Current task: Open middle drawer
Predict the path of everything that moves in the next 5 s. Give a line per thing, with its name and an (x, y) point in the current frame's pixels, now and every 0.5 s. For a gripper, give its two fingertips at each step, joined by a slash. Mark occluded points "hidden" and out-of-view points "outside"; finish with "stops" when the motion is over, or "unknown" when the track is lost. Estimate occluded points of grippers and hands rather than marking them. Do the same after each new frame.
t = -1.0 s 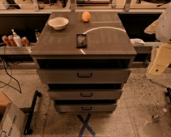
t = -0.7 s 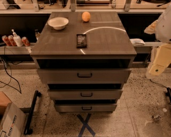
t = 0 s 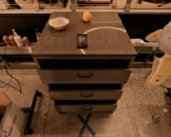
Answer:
robot gripper with yellow fingers: (146, 39)/(150, 85) (141, 50)/(142, 94) (140, 51)/(140, 95) (134, 58)/(130, 101) (127, 66)/(120, 106) (126, 73)/(117, 109) (126, 79)/(115, 111) (124, 80)/(113, 110) (119, 83)/(106, 111) (115, 85)/(102, 109) (112, 86)/(99, 108)

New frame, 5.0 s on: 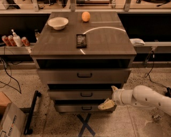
gray drawer with black handle: (85, 93) (85, 93) (85, 93) (85, 93) (85, 95) (85, 98) (85, 101) stops
robot gripper with yellow fingers: (112, 86)/(99, 108) (109, 86)/(97, 105) (107, 86)/(96, 102) (105, 86)/(94, 100) (104, 90)/(96, 101) (102, 96)/(99, 103) (101, 102)/(102, 105) (100, 101)/(100, 107) (101, 100)/(99, 116) (103, 99)/(101, 125) (105, 105)/(102, 131)

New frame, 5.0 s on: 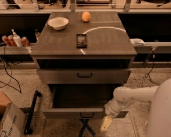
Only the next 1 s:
gray drawer with black handle: (85, 102) (85, 103) (85, 107)
robot gripper with yellow fingers: (105, 105)/(102, 131) (105, 109)/(102, 127) (104, 115)/(103, 125)

